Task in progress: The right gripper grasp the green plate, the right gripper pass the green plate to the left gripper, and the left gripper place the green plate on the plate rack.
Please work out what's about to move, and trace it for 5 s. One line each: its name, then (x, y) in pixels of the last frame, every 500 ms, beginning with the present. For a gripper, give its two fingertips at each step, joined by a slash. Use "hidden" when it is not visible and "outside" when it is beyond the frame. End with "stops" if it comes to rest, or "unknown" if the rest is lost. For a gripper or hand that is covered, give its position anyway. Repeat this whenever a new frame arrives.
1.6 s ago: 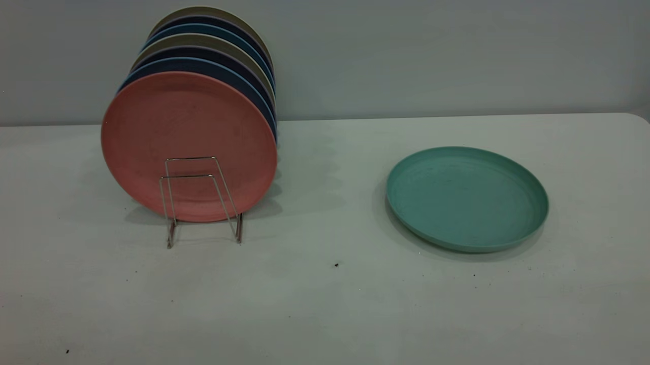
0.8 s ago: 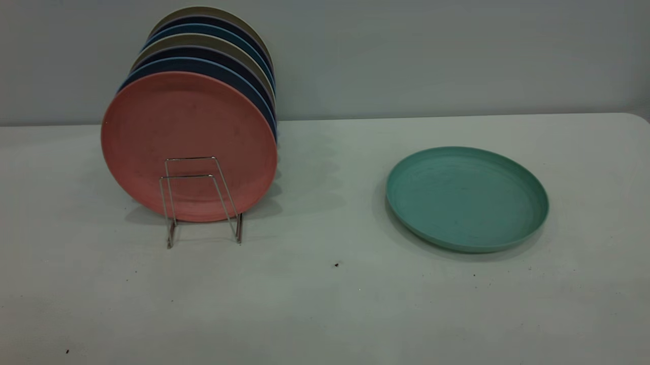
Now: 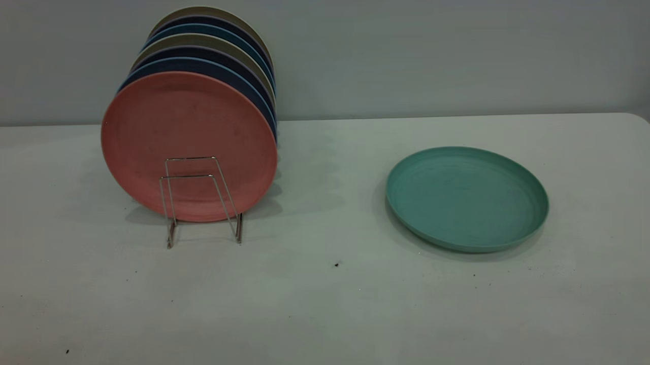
green plate: (467, 199) (467, 199) (467, 199) (467, 199) (467, 199) (467, 199) (468, 201) (468, 203) (441, 190) (393, 180) (344, 176)
robot's left gripper: outside outside outside outside outside outside outside outside (33, 146)/(69, 126) (131, 148)/(159, 127) (169, 153)/(196, 133)
robot's right gripper: outside outside outside (540, 101)/(573, 115) (563, 179)/(591, 198) (543, 208)/(567, 229) (505, 206)/(524, 225) (531, 218)/(532, 218) (539, 162)/(540, 162) (471, 158)/(472, 158) (423, 160)/(423, 160)

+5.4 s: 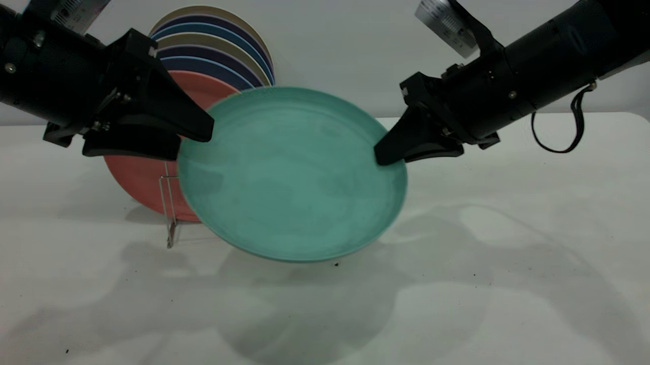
green plate: (292, 174) (272, 152) (251, 129) (200, 161) (149, 141) (137, 80) (145, 72) (158, 112) (167, 149) (163, 162) (184, 165)
robot's left gripper: (181, 149)/(209, 131) (180, 149)/(208, 130) (205, 115)/(212, 109) (178, 127)/(185, 128) (143, 106)/(140, 115) (146, 21)/(145, 31) (151, 20)/(151, 31) (164, 65)/(163, 75) (173, 107)/(173, 116) (177, 106)/(176, 123) (176, 97)/(175, 119)
robot's right gripper: (382, 156)/(383, 156) (353, 136)/(354, 137) (341, 108)/(346, 113) (386, 139)/(415, 149) (469, 150)/(493, 157) (480, 151)/(504, 157) (480, 152)/(504, 158) stops

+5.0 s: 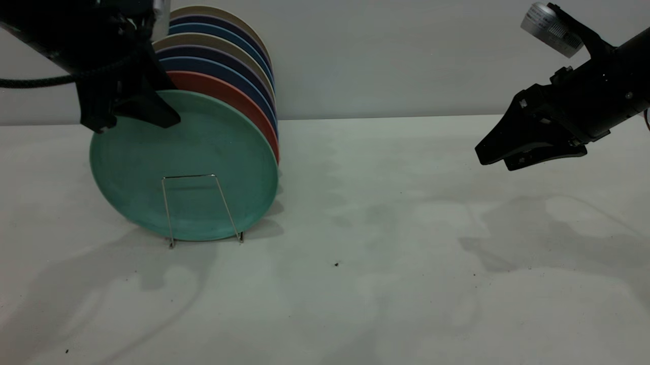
robot's left gripper: (176, 97)/(175, 119) (160, 77)/(157, 104) (128, 31)/(133, 61) outside/(24, 48) outside outside outside outside outside outside outside
robot's right gripper: (482, 156)/(506, 162) (483, 157)/(507, 163) (484, 158)/(508, 165) (564, 152)/(598, 145) outside outside outside outside outside outside outside

